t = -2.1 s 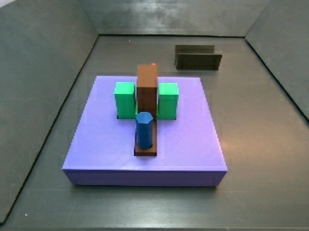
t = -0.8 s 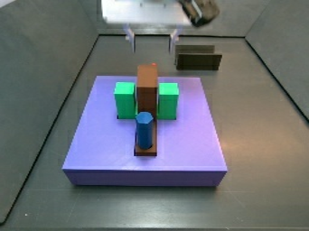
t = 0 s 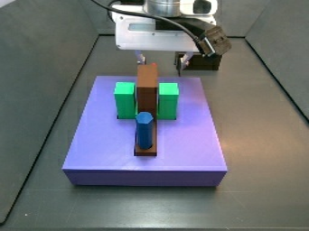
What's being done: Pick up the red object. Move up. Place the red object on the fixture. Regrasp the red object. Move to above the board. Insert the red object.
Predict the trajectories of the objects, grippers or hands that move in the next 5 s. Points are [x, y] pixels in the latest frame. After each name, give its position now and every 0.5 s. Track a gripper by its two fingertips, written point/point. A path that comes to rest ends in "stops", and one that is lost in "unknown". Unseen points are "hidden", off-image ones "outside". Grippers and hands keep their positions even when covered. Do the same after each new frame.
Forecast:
red peg: [154, 73] [154, 73] [155, 73] [155, 73] [156, 73] [155, 71] [156, 60] [162, 58] [180, 47] [188, 35] [193, 38]
gripper: [178, 75]/[145, 74] [176, 83]/[143, 82] [166, 85]/[151, 84] [163, 86]/[148, 85] [162, 85]/[148, 84] [162, 84]/[147, 84] [163, 69]/[147, 68] [169, 65]/[154, 65] [187, 48]/[171, 47] [198, 34]/[183, 33] [202, 36]/[187, 34]

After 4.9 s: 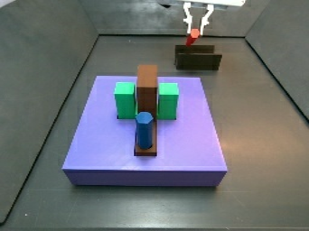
red peg: [193, 37] [193, 43] [194, 49] [194, 48] [194, 50] [196, 46] [198, 46] [194, 49] stops
gripper: [202, 35]/[187, 34] [202, 42]/[187, 41] [202, 48]/[188, 47] [203, 46]/[189, 46] [203, 49]/[189, 49] [205, 44]/[191, 43] [208, 43]/[194, 43] [206, 46]/[192, 46] [218, 41]/[186, 40] [218, 28]/[183, 28] [220, 21]/[184, 24]

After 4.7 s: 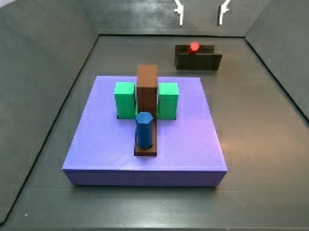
gripper: [218, 24]/[182, 25] [218, 21]/[183, 25] [217, 18]/[184, 22] [216, 17]/[183, 22] [215, 14]/[182, 19] [216, 18]/[181, 24] [210, 41]/[179, 47] [210, 45]/[178, 50] [199, 49]/[185, 51] [201, 46]/[187, 48] [204, 46]/[189, 48]

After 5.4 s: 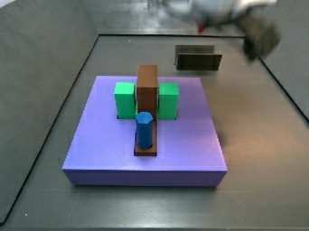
red peg: [202, 25] hidden hidden hidden hidden [150, 3] [150, 19] [145, 45] [147, 53] [147, 59] [149, 68]
gripper: [211, 27]/[195, 29] outside outside outside outside outside outside [152, 33]/[131, 34] [157, 37]/[136, 38] [158, 43]/[137, 44] [159, 55]/[139, 55]

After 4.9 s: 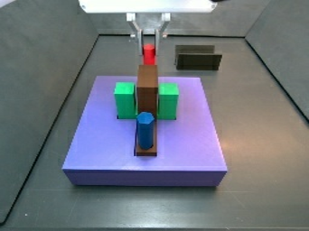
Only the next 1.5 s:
red peg: [149, 67] [150, 72] [149, 72] [146, 80]
gripper: [159, 53]/[139, 53] [160, 59]/[141, 59] [158, 58]/[139, 59] [157, 66]/[137, 67]

